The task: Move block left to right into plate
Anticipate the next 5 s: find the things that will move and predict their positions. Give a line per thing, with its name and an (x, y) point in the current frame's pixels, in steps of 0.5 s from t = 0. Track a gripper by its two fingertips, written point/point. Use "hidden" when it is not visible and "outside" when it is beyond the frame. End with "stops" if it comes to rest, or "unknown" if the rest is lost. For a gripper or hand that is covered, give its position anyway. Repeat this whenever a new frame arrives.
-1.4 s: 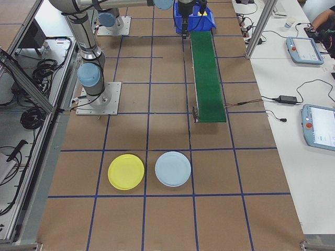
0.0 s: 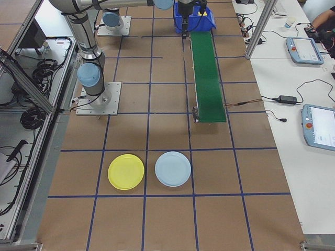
purple block: hidden hidden hidden hidden hidden hidden (196, 16) (199, 31) (201, 34) (201, 37) (202, 40)
robot's left gripper: (190, 0)/(190, 7) (196, 10)/(195, 17) (194, 16)/(193, 21) (192, 19)/(192, 21) (192, 10)/(192, 13) (194, 9)/(195, 11) (201, 22)/(201, 25) (202, 27)/(203, 33) (205, 28)/(205, 34) (205, 16)/(205, 23) (205, 7)/(206, 13)
robot's right gripper: (185, 28)/(184, 39) (185, 28)/(184, 39) (185, 28)/(184, 39) (185, 28)/(184, 39) (185, 28)/(184, 39) (185, 28)/(184, 39) (185, 28)/(184, 39) (185, 28)/(184, 39) (184, 30)/(183, 40) (184, 30)/(183, 41) (187, 38)/(185, 48)

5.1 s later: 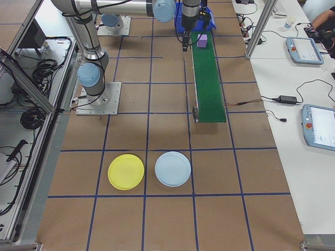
purple block: (202, 41) (202, 44) (203, 47) (203, 50) (204, 53) hidden hidden hidden hidden hidden hidden
yellow block: hidden hidden hidden hidden (202, 9) (202, 14) (203, 20) (202, 25) (202, 30) (201, 35) (202, 37)
robot's left gripper: (204, 6)/(206, 13) (204, 8)/(206, 14) (204, 16)/(206, 21) (205, 18)/(206, 20) (203, 7)/(204, 9) (199, 6)/(200, 8) (204, 21)/(204, 24) (206, 30)/(205, 32) (204, 30)/(203, 37) (204, 26)/(203, 33) (196, 1)/(195, 8)
robot's right gripper: (187, 39)/(185, 50) (190, 57)/(184, 68) (189, 67)/(183, 78) (202, 65)/(199, 78) (212, 64)/(212, 79) (209, 67)/(209, 82) (198, 73)/(197, 88) (198, 77)/(197, 91) (204, 81)/(203, 95) (212, 83)/(212, 98) (212, 79)/(212, 93)

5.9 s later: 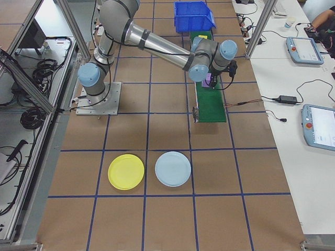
purple block: (207, 80) (207, 84) (207, 91) (204, 101) (202, 111) (195, 126) (185, 145) (175, 163) (173, 167) stops
yellow block: (203, 40) (203, 44) (203, 47) (204, 50) (204, 54) (204, 57) (205, 60) (205, 64) (206, 67) (206, 70) (206, 74)
robot's right gripper: (212, 71)/(211, 84) (211, 73)/(210, 86) (209, 80)/(209, 89) (208, 88)/(208, 91) (206, 101)/(206, 105) (192, 133)/(193, 139) (179, 157)/(180, 168) (173, 158)/(174, 174) (173, 157)/(174, 175) (184, 142)/(187, 159) (201, 114)/(205, 128)

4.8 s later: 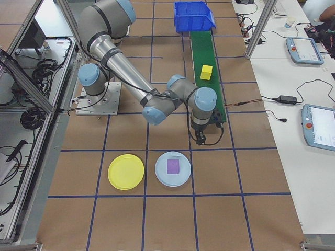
yellow block: (206, 72) (207, 76) (207, 80) (207, 83) (208, 87) (208, 90) (206, 93) (204, 95) (196, 103) (164, 133) (144, 151)
robot's right gripper: (193, 128)/(198, 143) (207, 99)/(210, 113) (210, 81)/(210, 94) (212, 78)/(211, 92) (212, 80)/(211, 93) (212, 81)/(210, 93) (209, 84)/(207, 94) (206, 89)/(205, 96) (196, 100)/(195, 107) (165, 127)/(163, 135) (136, 152)/(133, 162)

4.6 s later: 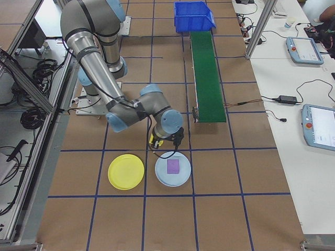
yellow block: (156, 140) (140, 154) (124, 169) stops
robot's right gripper: (157, 133)/(154, 142) (131, 156)/(130, 167) (126, 159)/(125, 176) (128, 161)/(127, 179) (149, 152)/(152, 170) (180, 117)/(190, 132) (199, 75)/(214, 81) (201, 38)/(217, 41) (196, 20)/(209, 24) (191, 20)/(196, 30) (181, 22)/(182, 33)

